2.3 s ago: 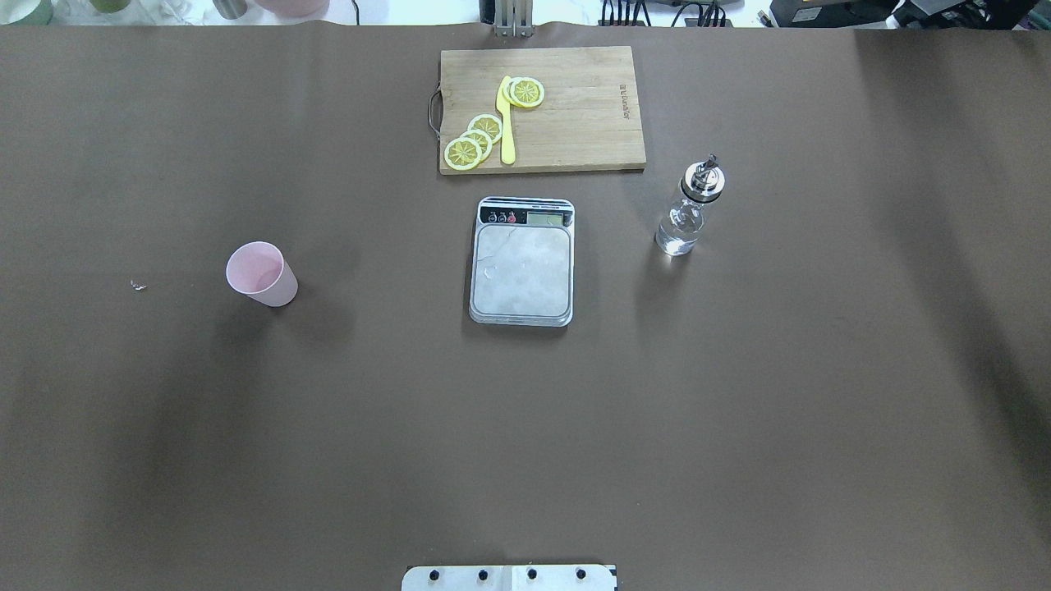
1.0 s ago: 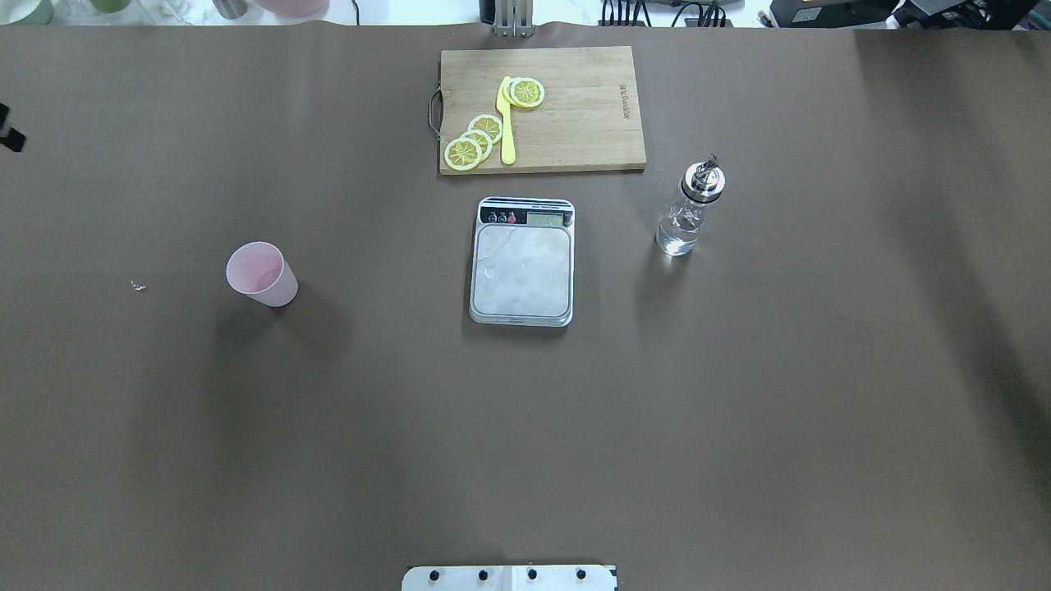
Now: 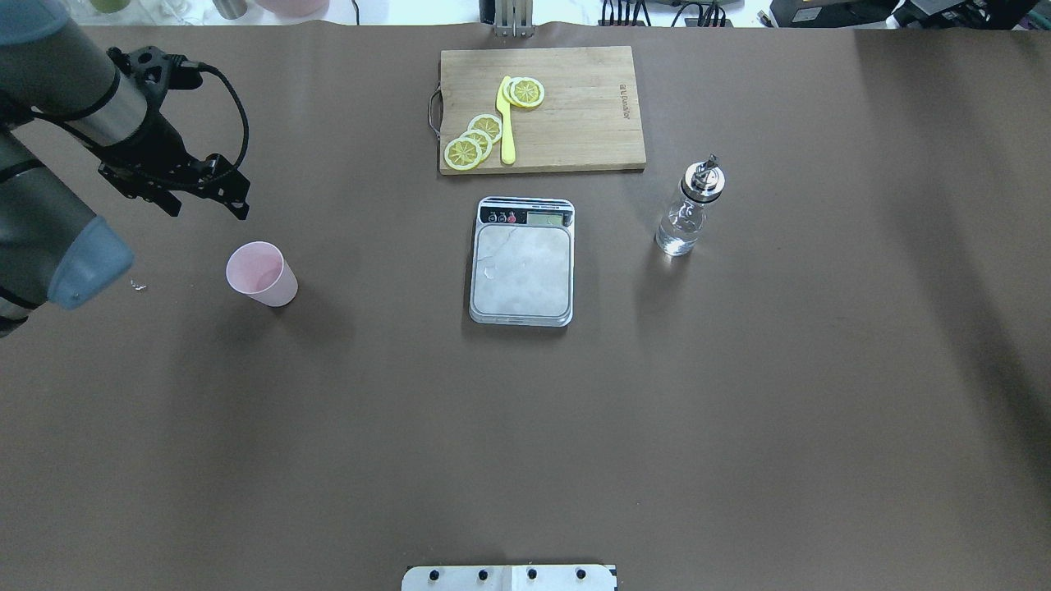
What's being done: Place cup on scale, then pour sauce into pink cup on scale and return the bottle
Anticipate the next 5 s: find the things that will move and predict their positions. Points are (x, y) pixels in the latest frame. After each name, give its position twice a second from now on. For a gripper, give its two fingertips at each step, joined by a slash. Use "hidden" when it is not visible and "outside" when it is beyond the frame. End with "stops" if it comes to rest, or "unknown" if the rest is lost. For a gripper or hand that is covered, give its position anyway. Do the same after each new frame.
pink plastic cup: (263, 274) (263, 274) (263, 274) (263, 274) (263, 274) (290, 257) (363, 230) (455, 230) (539, 248) (545, 252) (537, 257)
robot's left gripper: (182, 219)/(243, 223) (193, 242)/(253, 248) (207, 255)/(257, 262) (227, 269)/(255, 273) (244, 271)/(250, 272) (260, 256)/(263, 257) (328, 217)/(331, 217) (432, 240)/(434, 240) (508, 250)/(510, 249) (518, 254)/(520, 254) (508, 260)/(510, 259)

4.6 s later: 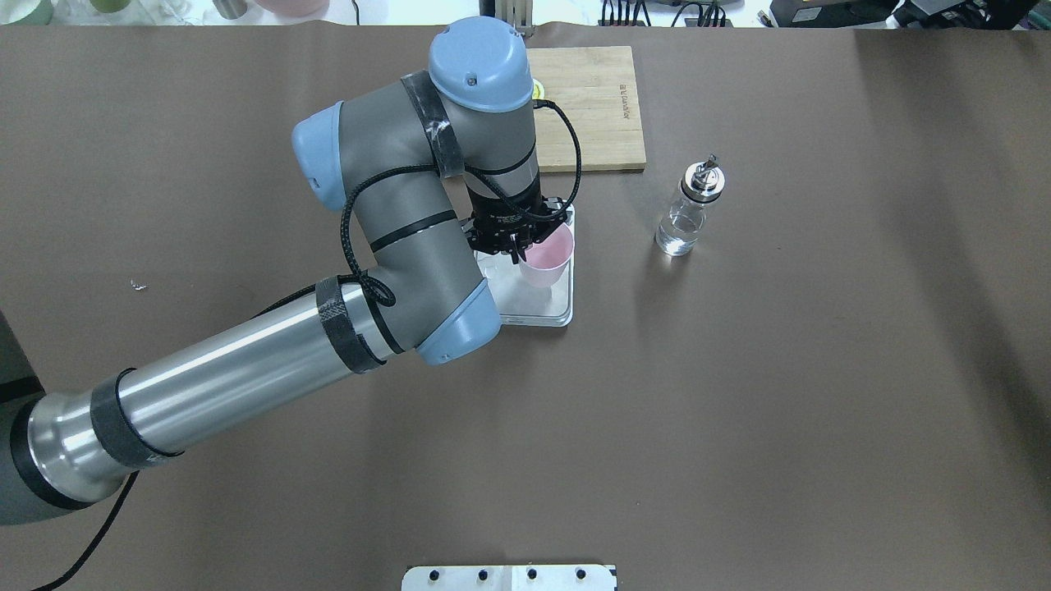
robot's left gripper: (517, 255)/(519, 255) (507, 260)/(510, 260) (507, 262)/(510, 261) (473, 253)/(521, 242) (374, 223)/(444, 215) (264, 174)/(336, 174) (229, 162)/(300, 163) (215, 163)/(287, 164) (214, 164)/(285, 165) (213, 162)/(284, 163) (207, 159)/(278, 161)
robot's right gripper: outside outside outside outside outside outside (997, 204)/(1046, 169) (887, 230)/(933, 189) (815, 262)/(857, 215) (761, 287)/(804, 242) (720, 291)/(765, 248)

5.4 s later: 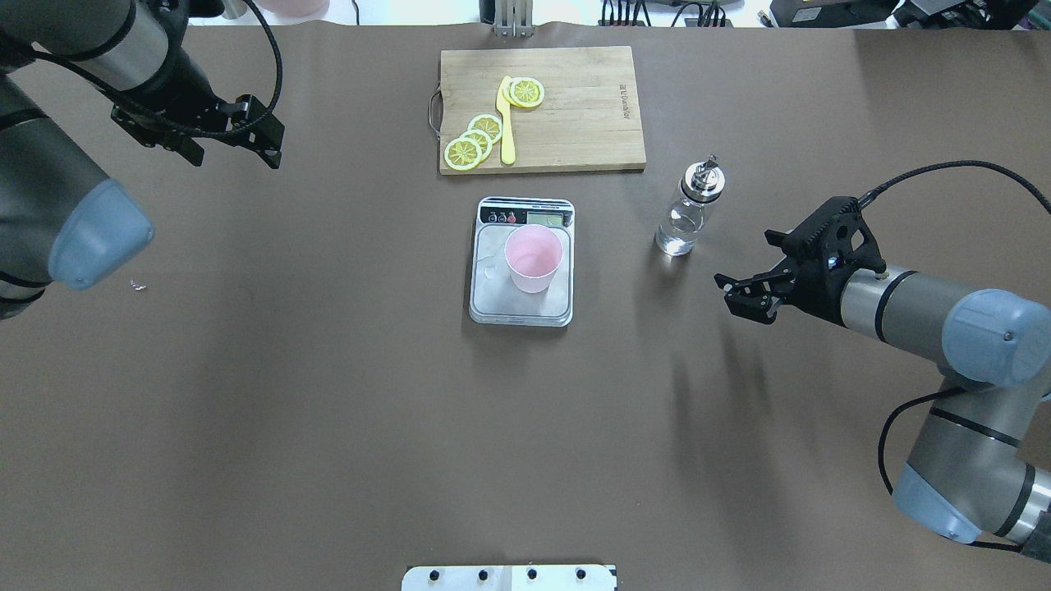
robot's right gripper: (719, 279)/(767, 238) (704, 263)/(753, 227) (688, 261)/(738, 226) (692, 264)/(740, 231) (686, 261)/(734, 227) (685, 260)/(732, 226) (680, 254)/(727, 221) (675, 248)/(722, 216) (675, 244)/(723, 213) stops

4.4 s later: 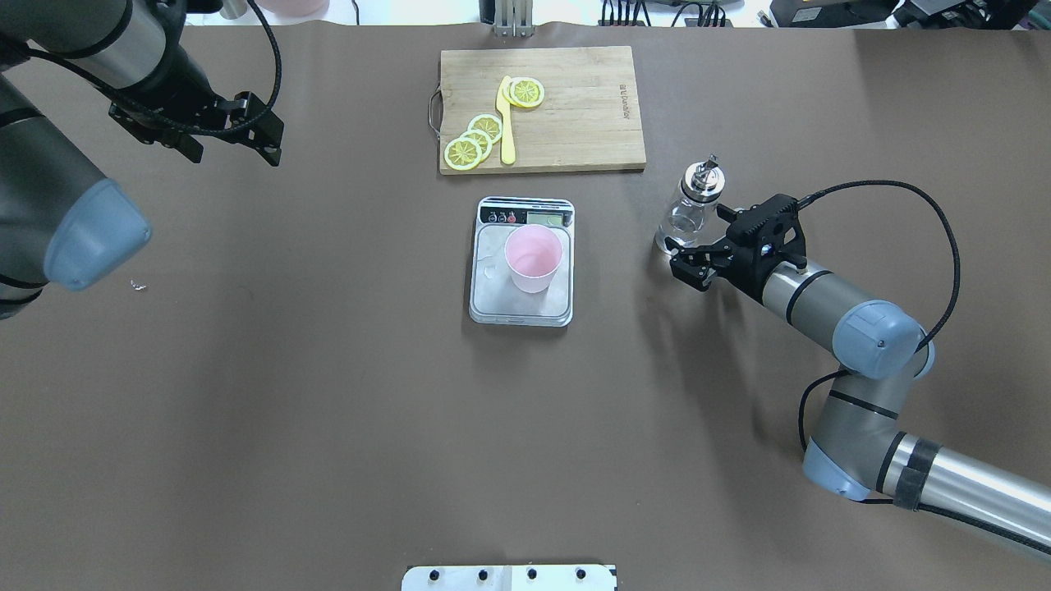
clear glass bottle with metal spout: (688, 210) (688, 210) (688, 210) (688, 210) (688, 210) (689, 209) (691, 207) (690, 208) (687, 205) (686, 192) (694, 177)
robot's left gripper: (204, 155)/(275, 158) (204, 155)/(275, 158) (204, 156)/(275, 159) (203, 155)/(275, 158) (203, 155)/(274, 158) (202, 153)/(273, 156) (199, 151)/(271, 154) (196, 151)/(268, 154) (194, 151)/(266, 154) (193, 149)/(264, 152) (155, 143)/(227, 150)
robot's right gripper: (669, 239)/(717, 209) (669, 240)/(718, 211) (667, 242)/(714, 215) (661, 240)/(706, 214) (662, 236)/(705, 211) (655, 226)/(697, 203) (660, 219)/(701, 198) (661, 214)/(698, 196) (659, 211)/(694, 195) (651, 199)/(687, 183) (667, 186)/(703, 167)

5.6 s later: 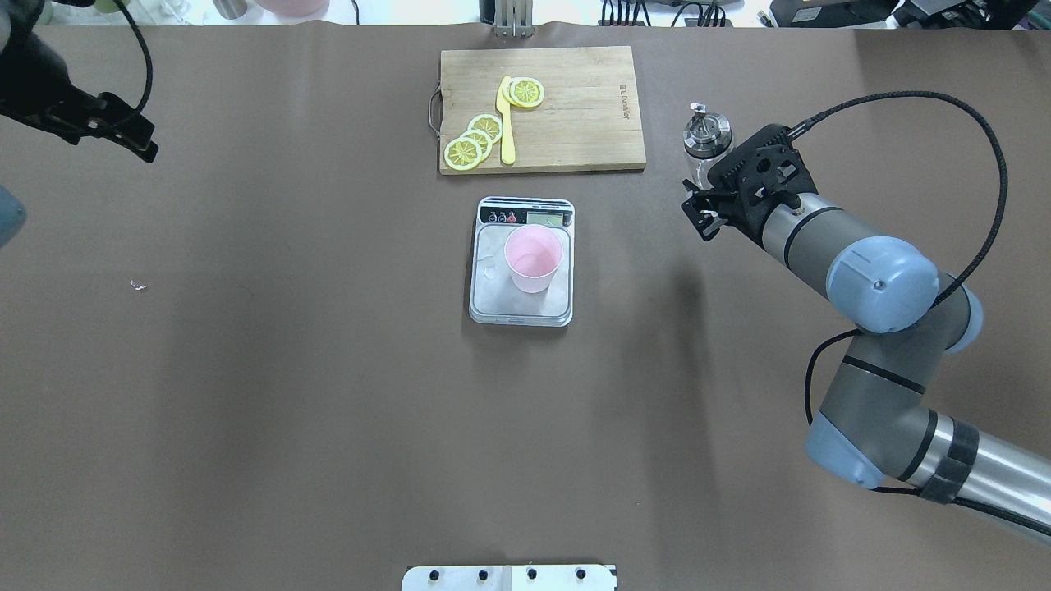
clear glass bottle with metal spout: (708, 163) (700, 180) (667, 205) (665, 201) (663, 198) (658, 192) (650, 184) (647, 188) (644, 190) stops
robot's left gripper: (80, 138)/(149, 155) (13, 158)/(76, 178) outside/(41, 198) outside/(37, 202) outside/(35, 201) outside/(32, 199) outside/(31, 200) outside/(30, 200) outside/(29, 199) outside/(28, 191) outside/(27, 182)
robot's right gripper: (691, 182)/(730, 153) (690, 200)/(725, 163) (664, 224)/(691, 184) (669, 220)/(689, 177) (675, 208)/(687, 165) (674, 200)/(682, 157) (667, 193)/(671, 149) (668, 196)/(668, 153) (659, 200)/(660, 156) (654, 198)/(660, 154) (642, 202)/(658, 157)

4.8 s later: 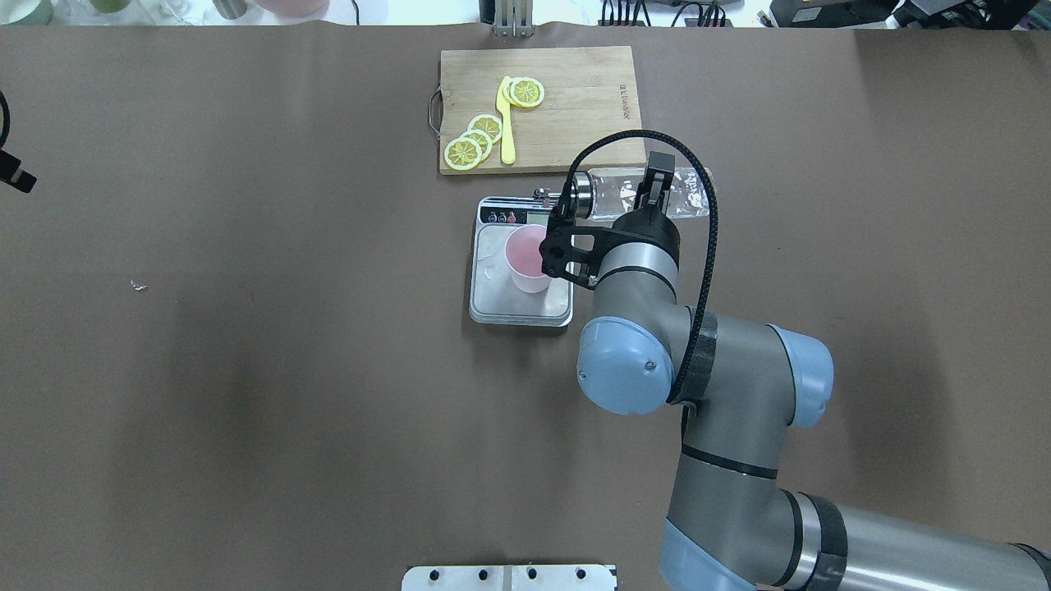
clear glass bottle with metal spout: (637, 194) (640, 178) (659, 140) (681, 143) (703, 163) (722, 184) (725, 206) (705, 232) (691, 250) stops
robot's left gripper: outside/(30, 185) outside/(23, 178) outside/(24, 175) outside/(32, 162) stops
robot's right gripper: (646, 203)/(659, 159) (645, 185)/(671, 137) (645, 158)/(689, 119) (671, 161)/(719, 133) (682, 179)/(725, 158) (691, 198)/(730, 179) (693, 218)/(730, 200) (673, 242)/(709, 223) (660, 259)/(695, 240) stops

